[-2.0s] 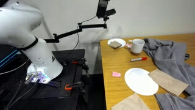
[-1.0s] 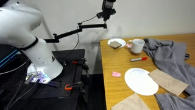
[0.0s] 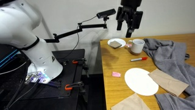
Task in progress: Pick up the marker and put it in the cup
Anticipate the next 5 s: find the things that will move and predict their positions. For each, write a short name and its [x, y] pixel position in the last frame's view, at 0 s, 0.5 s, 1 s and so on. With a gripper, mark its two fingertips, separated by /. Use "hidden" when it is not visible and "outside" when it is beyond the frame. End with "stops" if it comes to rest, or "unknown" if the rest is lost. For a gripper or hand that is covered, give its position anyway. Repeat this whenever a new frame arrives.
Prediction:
red-capped marker: [139, 59] [139, 59] [139, 59] [139, 59] [139, 59] [139, 59] [139, 59] [139, 60] [142, 60] [147, 57] [150, 51]
gripper: [128, 37]/[119, 31] [133, 45]/[124, 38] [135, 51]/[126, 43] [140, 54]/[131, 47] [142, 57]/[133, 50] [142, 61]/[134, 54] [142, 63]/[134, 56] [138, 64]/[133, 59] [137, 63]/[136, 62] [142, 61]/[140, 59] [146, 54]/[144, 52]

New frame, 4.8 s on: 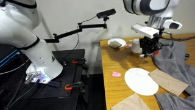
red-capped marker: [150, 54] [150, 47] [150, 38] [140, 26] [132, 22] [129, 21] [128, 21] [128, 20] [127, 19] [127, 21] [129, 26]
gripper: [145, 57]/[143, 56] [149, 48]/[146, 48] [148, 41]/[145, 40] [136, 26]/[133, 25] [126, 21]/[125, 20] [124, 20]/[124, 18] [124, 21]/[123, 19] [123, 20]/[123, 18] [122, 18]/[122, 16] [122, 18]/[123, 16] [125, 24]/[126, 22]

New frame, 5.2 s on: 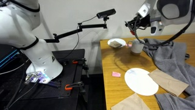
red-capped marker: [130, 28] [130, 30] [131, 32] [132, 32] [135, 30] [136, 31] [135, 34] [135, 38] [136, 40] [136, 43] [136, 44]
gripper: [126, 26]/[127, 24] [126, 29]/[128, 27] [127, 29]/[129, 27] [128, 29]/[130, 27] [132, 27]/[134, 26] [133, 27]/[135, 26] [133, 30]/[135, 29] [132, 34]/[136, 32] [130, 34]/[140, 31] [126, 25]/[136, 20] [121, 24]/[128, 18]

